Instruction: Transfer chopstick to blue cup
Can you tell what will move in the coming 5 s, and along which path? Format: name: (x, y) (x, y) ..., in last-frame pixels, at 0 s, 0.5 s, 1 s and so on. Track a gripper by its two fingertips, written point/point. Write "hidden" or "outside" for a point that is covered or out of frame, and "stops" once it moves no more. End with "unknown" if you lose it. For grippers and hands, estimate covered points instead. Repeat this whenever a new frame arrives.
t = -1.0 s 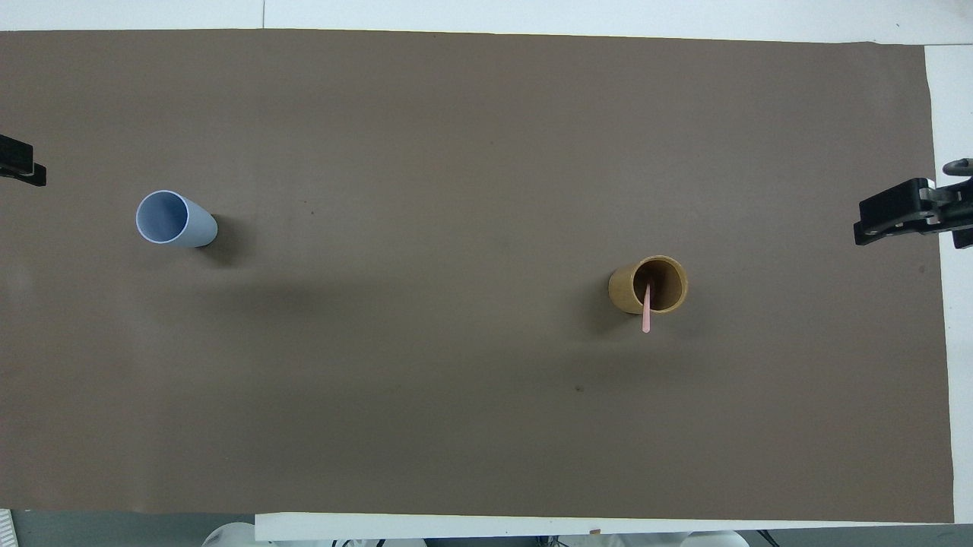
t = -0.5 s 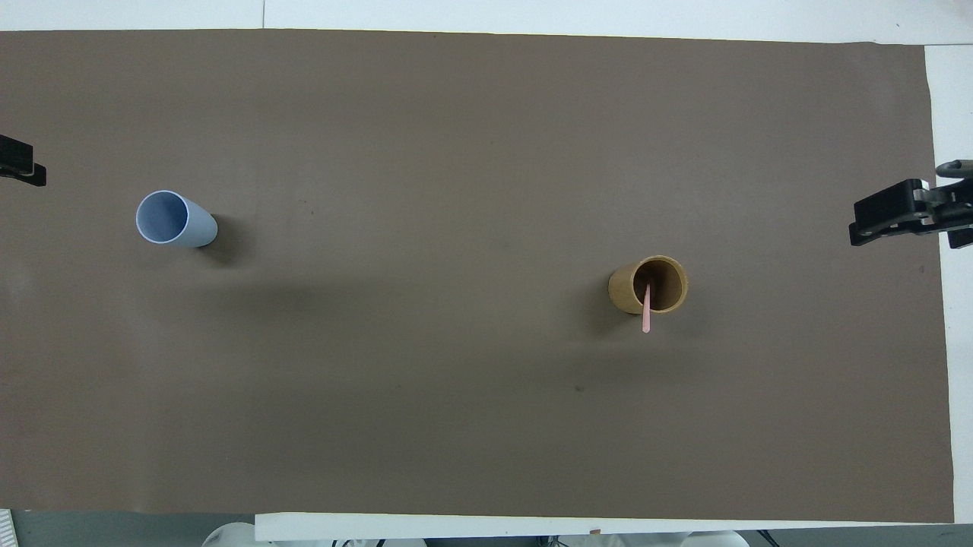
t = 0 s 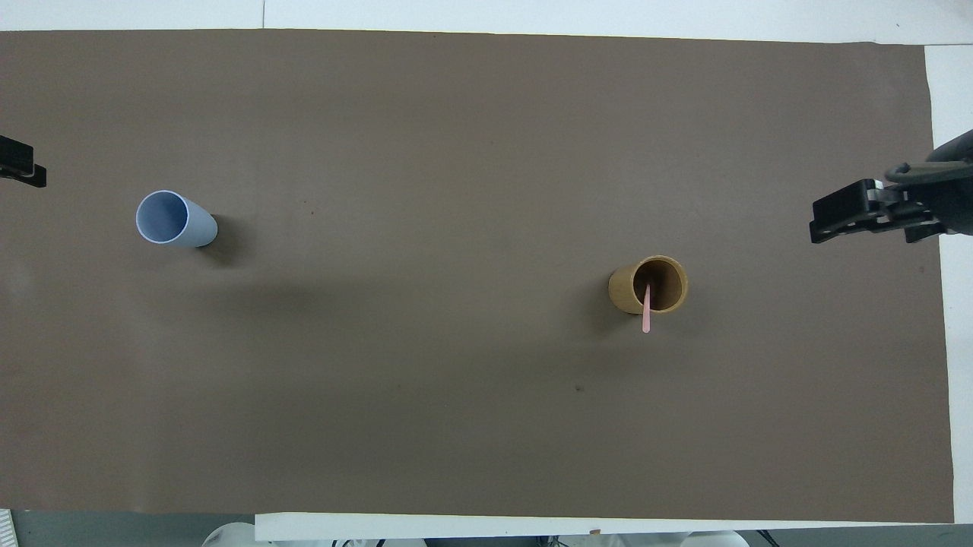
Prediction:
blue cup: (176, 219) (176, 219) (176, 219) (176, 219) (176, 219) (176, 219) (176, 219) (176, 219) (176, 219) (216, 225) (410, 260)
pink chopstick: (646, 307) (646, 307) (646, 307) (646, 307) (646, 307) (648, 308) (651, 308) (662, 303) (684, 295) (710, 283) (709, 283)
robot's left gripper: (33, 176)/outside (63, 175)/outside (80, 175)/outside (78, 175)/outside (77, 175)/outside (76, 175)/outside (73, 175)/outside (126, 194)/(60, 202) (149, 217)/(93, 228) (193, 234)/(187, 236) (387, 268)/(384, 269)
robot's right gripper: (908, 233)/(818, 233) (743, 283)/(670, 263) (683, 328)/(622, 305) (673, 343)/(623, 324) (671, 343)/(624, 325) (662, 341)/(628, 328) (646, 337)/(640, 335) (655, 336)/(649, 334) (689, 336)/(682, 333) (724, 315)/(717, 312) (712, 322)/(704, 318)

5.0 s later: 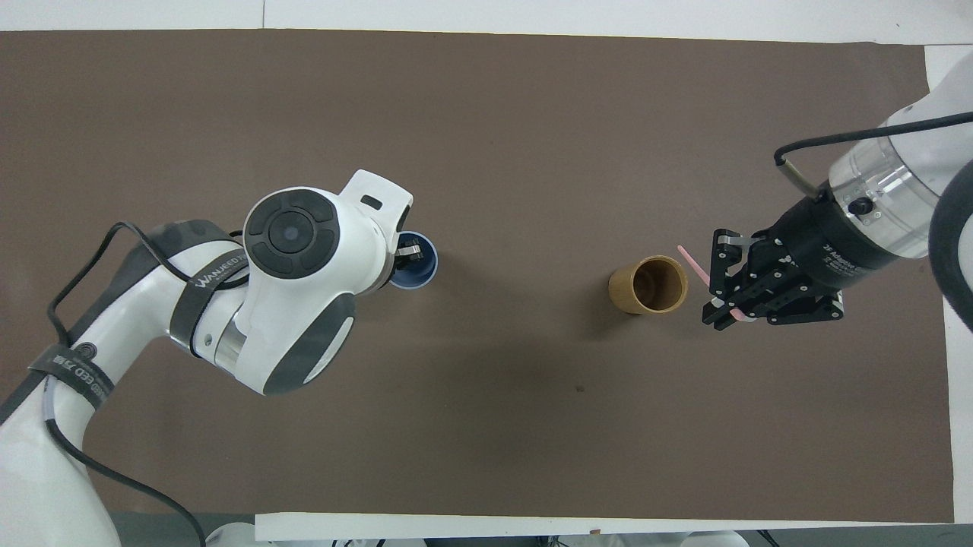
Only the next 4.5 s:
blue cup: (411, 260) (401, 262) (391, 253) (391, 252) hidden hidden hidden (391, 252) stops
pink chopstick: (710, 283) (702, 284) (694, 280) (562, 274) (409, 285) (340, 289) (355, 282) (370, 277) stops
robot's left gripper: (382, 265)/(379, 266) (378, 269)/(373, 271) (382, 254)/(340, 269) (147, 189)/(68, 217) (60, 186)/outside stops
robot's right gripper: (713, 322)/(705, 318) (705, 323)/(698, 320) (694, 318)/(687, 314) (533, 292)/(527, 287) (329, 296)/(324, 289) (307, 317)/(303, 310) (328, 307)/(320, 293) (450, 243)/(405, 184) (705, 208)/(628, 186) outside/(902, 238)

